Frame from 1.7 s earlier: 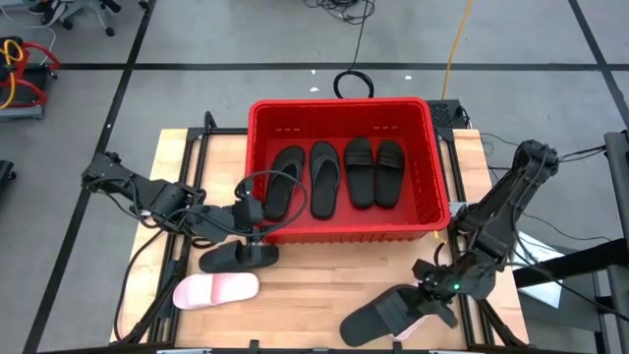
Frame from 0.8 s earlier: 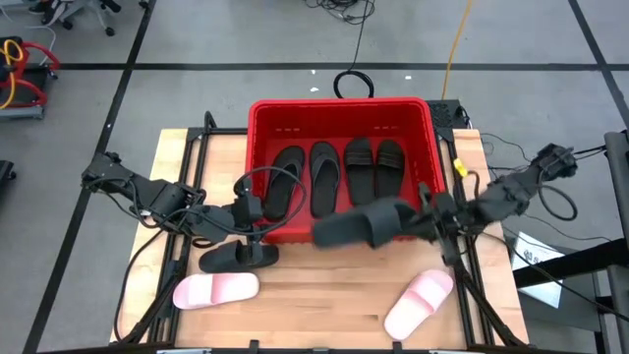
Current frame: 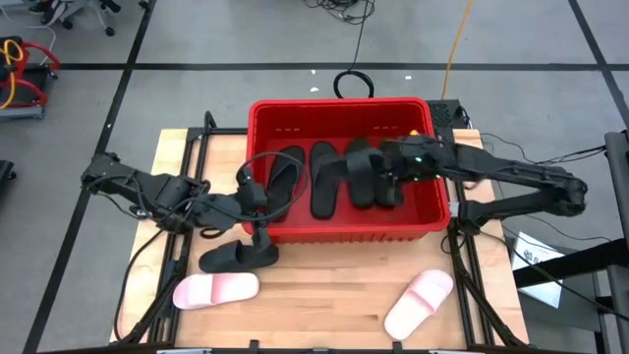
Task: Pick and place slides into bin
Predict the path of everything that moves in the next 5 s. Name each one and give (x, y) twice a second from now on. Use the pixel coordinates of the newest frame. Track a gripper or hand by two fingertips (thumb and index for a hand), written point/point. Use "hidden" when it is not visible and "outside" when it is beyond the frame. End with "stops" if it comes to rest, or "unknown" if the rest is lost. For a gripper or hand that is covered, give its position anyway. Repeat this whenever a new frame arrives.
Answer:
black slide sandal: (358, 165) (365, 175) (373, 183) (380, 182) (380, 178) (380, 167) (371, 170) (371, 169) (369, 172) (375, 171) (372, 161)
robot's left gripper: (287, 199)/(290, 209) (288, 188)/(290, 198) (285, 157)/(288, 166) (288, 139)/(292, 147) (287, 135)/(291, 143) (289, 137)/(292, 146) (289, 138)/(292, 146) (289, 138)/(292, 146) (288, 135)/(291, 144) (309, 136)/(311, 144) (325, 136)/(327, 144)
robot's right gripper: (372, 173)/(372, 173) (372, 180)/(372, 180) (389, 187)/(389, 187) (395, 184)/(395, 184) (392, 178)/(392, 178) (389, 163)/(389, 163) (381, 163)/(381, 163) (387, 165)/(387, 165) (386, 166)/(386, 166) (388, 168)/(388, 168) (382, 157)/(382, 157)

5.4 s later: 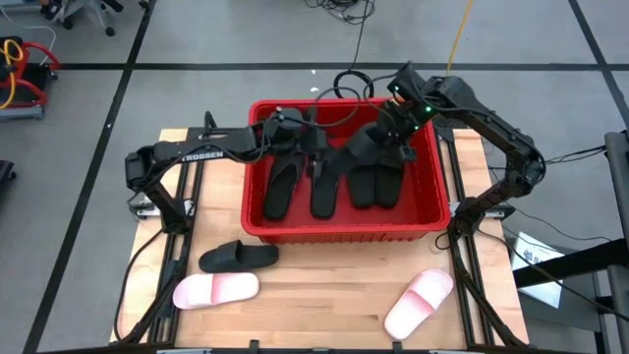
black slide sandal: (357, 149) (354, 142) (352, 142) (352, 145) (350, 146) (349, 151) (343, 151) (320, 135) (300, 149) (285, 161) (293, 161)
robot's left gripper: (338, 139)/(339, 148) (348, 141)/(348, 149) (346, 135)/(347, 143) (348, 137)/(348, 138) (348, 138)/(348, 139) (346, 139)/(346, 139) (342, 141)/(342, 141) (312, 124)/(312, 124) (283, 143)/(283, 143) (273, 156)/(273, 156) (280, 153)/(280, 153)
robot's right gripper: (377, 147)/(377, 147) (373, 143)/(373, 143) (369, 141)/(369, 141) (368, 141)/(368, 141) (369, 142)/(368, 140) (370, 143)/(368, 135) (374, 132)/(374, 121) (380, 126)/(380, 115) stops

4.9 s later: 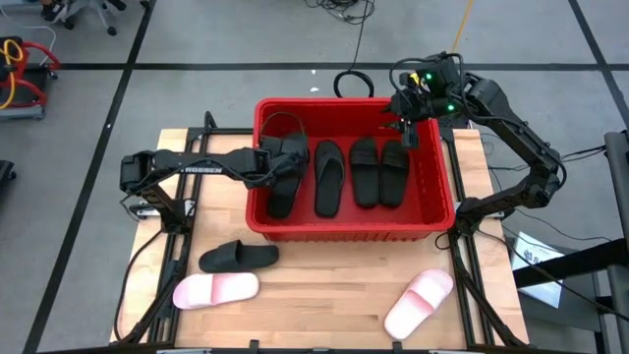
black slide sandal: (291, 162) (301, 157) (310, 160) (314, 161) (325, 152) (336, 139) (346, 129) (351, 126) (354, 125) stops
robot's left gripper: (279, 154)/(279, 154) (290, 140)/(290, 140) (300, 152)/(300, 152) (300, 151)/(300, 151) (316, 139)/(316, 139) (326, 131)/(326, 131) (333, 117)/(333, 117) (340, 117)/(340, 117) (340, 114)/(341, 114) (340, 113)/(340, 113) (335, 114)/(342, 120)
robot's right gripper: (380, 124)/(380, 113) (379, 123)/(379, 111) (378, 121)/(378, 109) (378, 121)/(378, 109) (378, 121)/(378, 109) (374, 125)/(374, 114) (370, 127)/(370, 116) (368, 129)/(368, 118) (365, 137)/(364, 128) (363, 133)/(363, 133) (367, 137)/(367, 137)

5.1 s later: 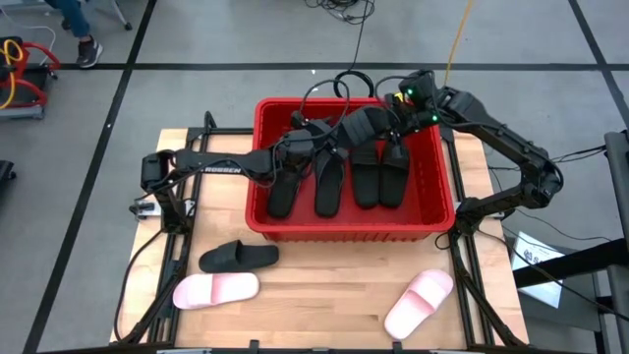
black slide sandal: (359, 128) (372, 139) (383, 150) (381, 158) (379, 165) (378, 170) (378, 169) (379, 167) (373, 167) (369, 166) (368, 163)
robot's right gripper: (370, 137)/(370, 137) (390, 147)/(390, 147) (403, 157)/(403, 157) (396, 165)/(396, 165) (389, 164)/(389, 164) (390, 165)/(389, 165) (387, 159)/(387, 159) (396, 161)/(396, 161) (389, 161)/(389, 161) (383, 150)/(383, 150) (381, 150)/(381, 150)

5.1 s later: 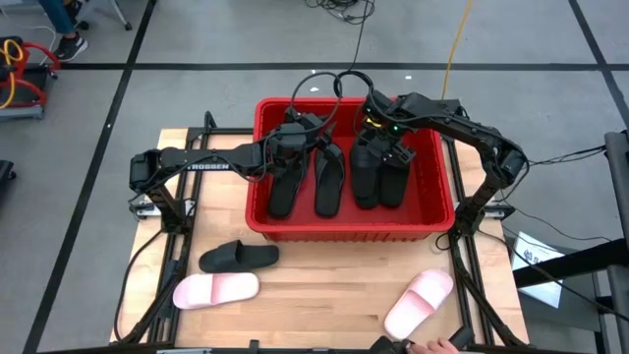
human hand on the right: (407, 352)/(412, 344) (406, 349)/(410, 339) (405, 347)/(408, 335) (402, 352)/(406, 344) (396, 350)/(399, 341) (397, 352)/(400, 345) outside outside outside outside outside
human hand on the left: outside outside (55, 340)/(61, 346) (96, 222)/(101, 231) (93, 124)/(99, 136) (126, 55)/(129, 66) outside outside outside outside outside
robot's right gripper: (379, 149)/(379, 149) (379, 146)/(377, 143) (372, 141)/(369, 135) (368, 145)/(367, 139) (360, 146)/(359, 140) (359, 145)/(359, 143) (362, 142)/(362, 142) (364, 150)/(364, 150) (362, 153)/(363, 149) (363, 154)/(364, 144) (371, 159)/(371, 148)

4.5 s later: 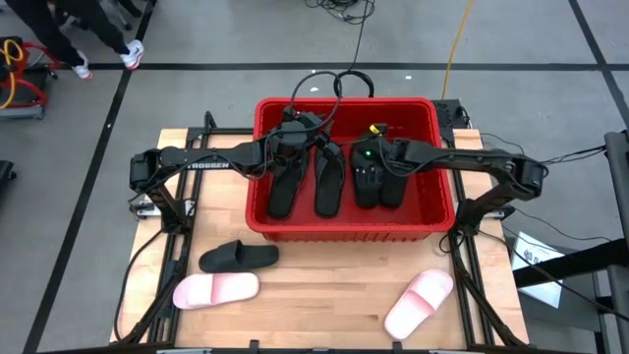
robot's left gripper: (326, 114)/(334, 120) (326, 114)/(333, 120) (292, 124)/(300, 131) (262, 175)/(268, 180) (237, 231)/(245, 233) (210, 264)/(220, 264) (212, 261)/(220, 261) (216, 262)/(224, 263) (212, 258)/(220, 258) (219, 263)/(226, 264) (227, 262)/(233, 262)
robot's right gripper: (363, 154)/(364, 144) (371, 159)/(371, 148) (375, 156)/(378, 145) (378, 169)/(380, 157) stops

